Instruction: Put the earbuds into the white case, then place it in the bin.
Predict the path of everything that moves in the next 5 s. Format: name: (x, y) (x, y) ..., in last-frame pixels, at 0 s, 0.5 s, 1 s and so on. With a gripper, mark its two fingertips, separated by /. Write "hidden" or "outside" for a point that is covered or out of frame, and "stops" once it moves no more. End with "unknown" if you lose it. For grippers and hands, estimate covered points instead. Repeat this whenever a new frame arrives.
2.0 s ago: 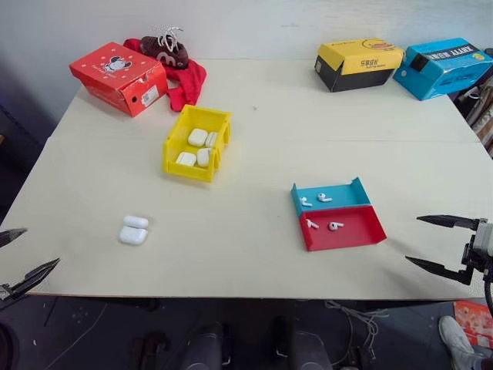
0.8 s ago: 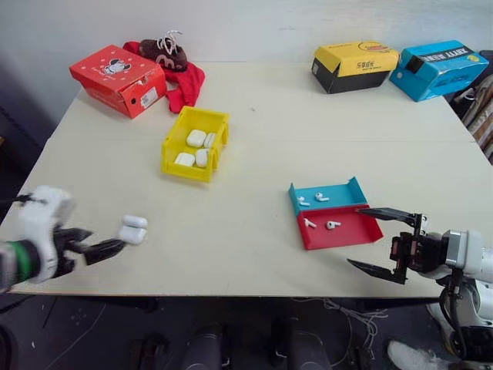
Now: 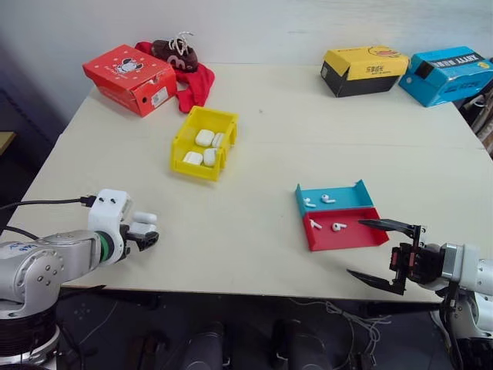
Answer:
white earbud charging case: (143, 225) (147, 224) (155, 214) (200, 208) (246, 226) (238, 224) (236, 226) (236, 229) (235, 229) (236, 229) (241, 227)
left gripper: (129, 229)/(159, 235) (136, 225)/(165, 230) (145, 213)/(170, 223) (192, 199)/(216, 227) (239, 208)/(261, 252) (233, 207)/(252, 248) (230, 210)/(251, 249) (230, 213)/(249, 252) (230, 213)/(249, 253) (231, 213)/(250, 253) (236, 212)/(254, 252)
right gripper: (357, 221)/(346, 269) (357, 224)/(346, 273) (358, 214)/(346, 261) (394, 220)/(381, 261) (414, 230)/(401, 262) (347, 213)/(346, 235) (337, 219)/(337, 241) (336, 221)/(336, 240) (337, 223)/(338, 237) (339, 224)/(339, 233) (340, 217)/(340, 227)

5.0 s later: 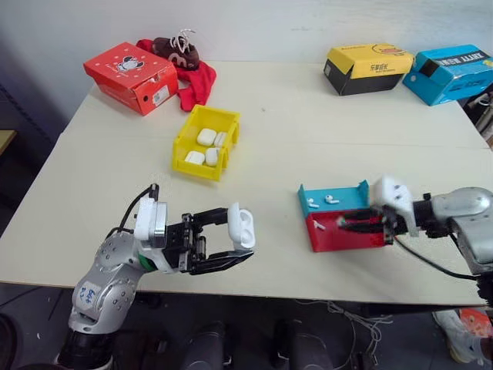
white earbud charging case: (241, 227) (241, 192) (245, 193) (248, 197) (243, 197) (213, 197) (213, 192) (218, 193) (219, 196) (221, 195) (227, 190)
white earbud: (343, 222) (280, 172) (259, 174) (258, 184) (250, 190) (218, 190) (218, 184) (223, 186) (223, 188) (225, 187) (231, 182)
white earbud: (331, 200) hidden hidden hidden hidden (331, 200) (323, 197) (327, 197) (327, 198) (324, 186) (314, 157)
left gripper: (236, 212)/(254, 252) (235, 182)/(256, 220) (239, 183)/(260, 220) (241, 187)/(262, 224) (237, 188)/(258, 224) (206, 190)/(228, 220) (207, 185)/(229, 214) (211, 187)/(233, 215) (212, 189)/(234, 217) (215, 188)/(236, 216) (221, 184)/(242, 213)
right gripper: (340, 217)/(340, 227) (275, 163)/(272, 179) (255, 164)/(251, 181) (256, 171)/(252, 192) (294, 169)/(284, 205) (450, 198)/(424, 225) (371, 163)/(360, 199) (324, 184)/(323, 198) (324, 189)/(324, 203) (320, 180)/(320, 193) (312, 152)/(309, 163)

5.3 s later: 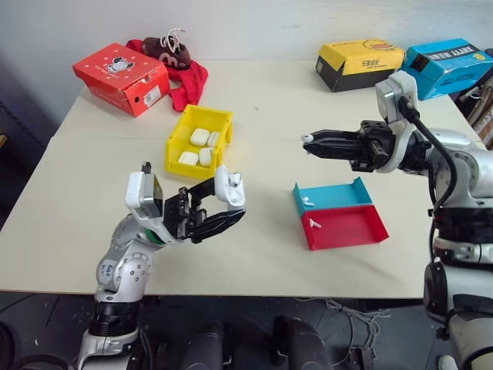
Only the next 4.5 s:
white earbud charging case: (230, 187) (237, 180) (241, 177) (245, 177) (249, 204) (252, 216) (247, 208) (231, 190) (211, 170) (195, 154)
white earbud: (235, 180) (242, 172) (245, 168) (247, 163) hidden hidden hidden hidden hidden hidden
white earbud: (308, 139) (281, 152) (264, 166) (250, 177) hidden hidden hidden hidden hidden hidden
left gripper: (224, 181)/(246, 210) (231, 174)/(253, 202) (235, 170)/(257, 197) (239, 170)/(259, 197) (247, 193)/(258, 223) (252, 204)/(259, 234) (244, 195)/(254, 224) (222, 182)/(236, 207) (194, 168)/(213, 193) (153, 181)/(173, 208)
right gripper: (307, 136)/(303, 146) (280, 147)/(277, 159) (264, 160)/(260, 174) (259, 179)/(256, 199) (269, 197)/(268, 208) (254, 210)/(254, 215) (273, 206)/(273, 210) (321, 196)/(314, 208) (367, 190)/(347, 214) (409, 183)/(384, 219)

